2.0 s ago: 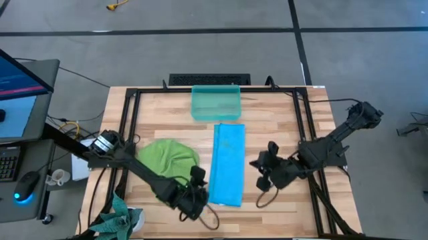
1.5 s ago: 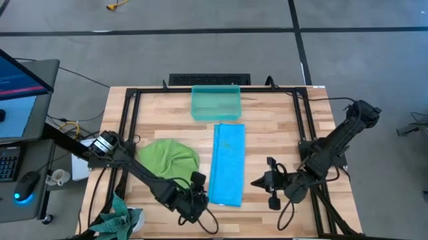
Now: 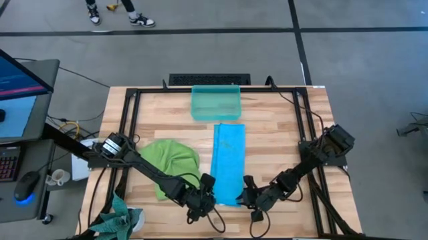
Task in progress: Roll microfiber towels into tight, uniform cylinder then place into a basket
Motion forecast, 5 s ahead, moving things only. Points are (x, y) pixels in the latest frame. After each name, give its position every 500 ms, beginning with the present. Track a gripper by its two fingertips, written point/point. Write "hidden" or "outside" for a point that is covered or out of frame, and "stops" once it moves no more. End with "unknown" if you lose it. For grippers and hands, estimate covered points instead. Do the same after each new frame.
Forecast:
blue microfiber towel: (227, 165) (228, 166) (228, 166) (228, 166) (228, 166) (228, 166) (228, 166) (228, 166) (228, 165) (229, 167) (232, 172)
robot's left gripper: (214, 194)/(211, 202) (216, 189)/(213, 197) (216, 189)/(213, 197) (215, 195)/(211, 203) (213, 198)/(209, 206) (216, 200)/(212, 208) (216, 199)/(212, 206) (216, 196)/(212, 204) (216, 198)/(213, 203) (215, 201)/(215, 202) (216, 207)/(216, 207)
robot's right gripper: (237, 204)/(236, 200) (239, 205)/(239, 200) (238, 204)/(237, 200) (247, 213)/(245, 207) (246, 210)/(245, 205) (239, 208)/(237, 203) (239, 213)/(236, 202) (240, 209)/(238, 199) (239, 205)/(238, 197) (240, 205)/(240, 205) (239, 210)/(238, 210)

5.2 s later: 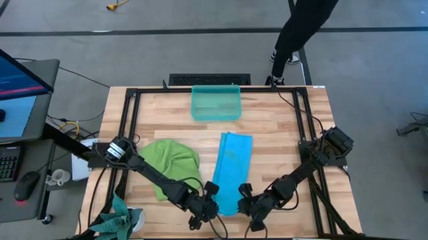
robot's left gripper: (215, 208)/(215, 208) (213, 206)/(213, 206) (214, 198)/(214, 198) (219, 178)/(219, 178) (225, 157)/(225, 157) (225, 154)/(225, 154) (222, 152)/(221, 155) (221, 171)/(220, 176) (219, 176)/(218, 181) (228, 180)/(227, 185) (240, 184)/(238, 188)
robot's right gripper: (237, 212)/(237, 211) (237, 222)/(237, 221) (238, 218)/(238, 218) (247, 190)/(247, 190) (254, 169)/(254, 168) (254, 164)/(254, 163) (251, 163)/(251, 163) (250, 164)/(252, 160) (256, 158)/(258, 151) (260, 156)/(262, 151) (251, 167)/(252, 162)

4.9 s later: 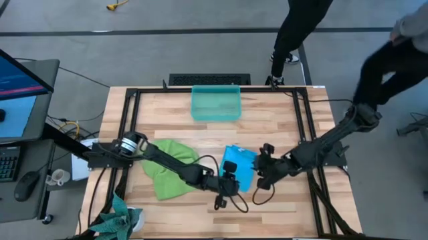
robot's left gripper: (240, 184)/(238, 188) (241, 184)/(239, 189) (247, 185)/(246, 190) (253, 176)/(253, 181) (250, 178)/(249, 183) (249, 184)/(248, 188) (248, 179)/(247, 184) (247, 182)/(246, 186) (242, 178)/(241, 182) (233, 173)/(233, 178) (221, 165)/(221, 169)
robot's right gripper: (251, 168)/(251, 163) (253, 161)/(255, 158) (254, 155)/(255, 151) (254, 154)/(255, 151) (255, 155)/(256, 152) (255, 152)/(257, 150) (255, 152)/(257, 149) (254, 159)/(256, 156) (250, 164)/(251, 161) (240, 177)/(241, 174) (235, 178)/(235, 175)

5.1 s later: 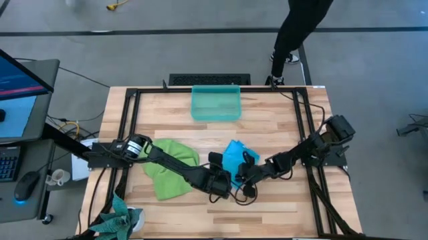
blue microfiber towel: (237, 163) (235, 167) (234, 168) (234, 169) (234, 169) (234, 168) (236, 167) (241, 164) (249, 163) stops
robot's left gripper: (223, 166)/(222, 171) (223, 178)/(222, 182) (224, 177)/(224, 181) (224, 170)/(224, 174) (224, 170)/(224, 174) (224, 171)/(224, 176) (223, 172)/(224, 177) (223, 173)/(223, 177) (223, 173)/(223, 177) (223, 173)/(223, 177) (222, 176)/(222, 181)
robot's right gripper: (235, 181)/(236, 178) (242, 182)/(242, 178) (241, 186)/(241, 182) (236, 184)/(236, 180) (237, 183)/(237, 179) (238, 181)/(238, 177) (244, 175)/(245, 172) (250, 173)/(251, 169) (258, 173)/(259, 169) (257, 172)/(258, 168) (254, 173)/(254, 169)

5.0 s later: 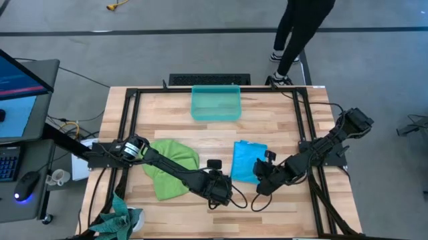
robot's left gripper: (222, 176)/(222, 181) (222, 177)/(222, 182) (222, 177)/(222, 186) (235, 184)/(233, 192) (242, 165)/(241, 174) (237, 166)/(236, 175) (239, 168)/(238, 177) (240, 176)/(238, 185) (236, 180)/(234, 188) (234, 189)/(230, 197) (229, 183)/(226, 192)
robot's right gripper: (254, 173)/(254, 169) (255, 174)/(255, 170) (266, 180)/(267, 176) (265, 190)/(266, 185) (263, 187)/(264, 183) (263, 187)/(264, 183) (263, 187)/(264, 183) (263, 187)/(264, 183) (263, 187)/(263, 182) (259, 191)/(260, 187) (258, 188)/(258, 184)

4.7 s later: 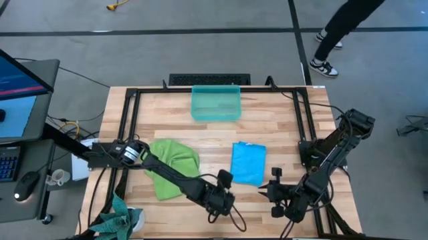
robot's right gripper: (258, 192)/(259, 188) (256, 186)/(256, 182) (254, 189)/(255, 185) (251, 194)/(251, 189) (249, 196)/(249, 192) (249, 196)/(249, 192) (250, 198)/(249, 191) (250, 198)/(249, 190) (250, 194)/(249, 186) (250, 185)/(249, 177) (255, 196)/(253, 186)

